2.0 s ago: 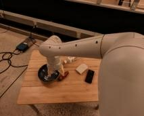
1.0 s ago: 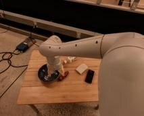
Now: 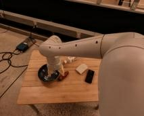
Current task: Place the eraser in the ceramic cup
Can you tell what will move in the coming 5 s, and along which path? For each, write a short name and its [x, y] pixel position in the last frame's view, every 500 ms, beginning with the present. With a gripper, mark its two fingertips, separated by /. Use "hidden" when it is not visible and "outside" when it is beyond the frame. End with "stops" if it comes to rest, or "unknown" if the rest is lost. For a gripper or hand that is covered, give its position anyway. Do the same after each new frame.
robot's right gripper: [50, 76]/[64, 75] [50, 76]/[64, 75] [62, 78]/[75, 77] [72, 76]/[84, 77] [78, 76]/[90, 77] [82, 75]/[93, 77] [84, 76]/[96, 78] [84, 77]/[96, 80] [84, 77]/[95, 80] [87, 78]/[92, 79] [89, 78]/[90, 78]

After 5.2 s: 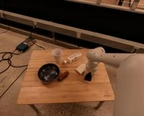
black eraser: [89, 75] [86, 71] [79, 65] [74, 61] [70, 58] [66, 55] [66, 54] [65, 54] [63, 51] [60, 50] [58, 50]
robot's right gripper: [88, 77]/[89, 77] [85, 72]/[86, 73] [78, 67]/[79, 67] [73, 62]/[74, 62] [68, 58]/[68, 59] [66, 57]/[67, 57] [66, 57]/[67, 58] [65, 55]/[66, 56] [63, 53]/[64, 54] [60, 52]/[61, 53] [58, 52]/[59, 53]

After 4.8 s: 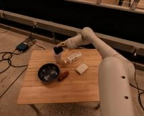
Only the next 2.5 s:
black eraser: [58, 49] [57, 50] [55, 50] [53, 51] [54, 52] [56, 51]
robot's right gripper: [59, 52]/[59, 53] [57, 52]/[58, 53] [56, 52]/[56, 53] [53, 53]/[54, 54] [54, 52]/[55, 56] [55, 48]/[58, 59]

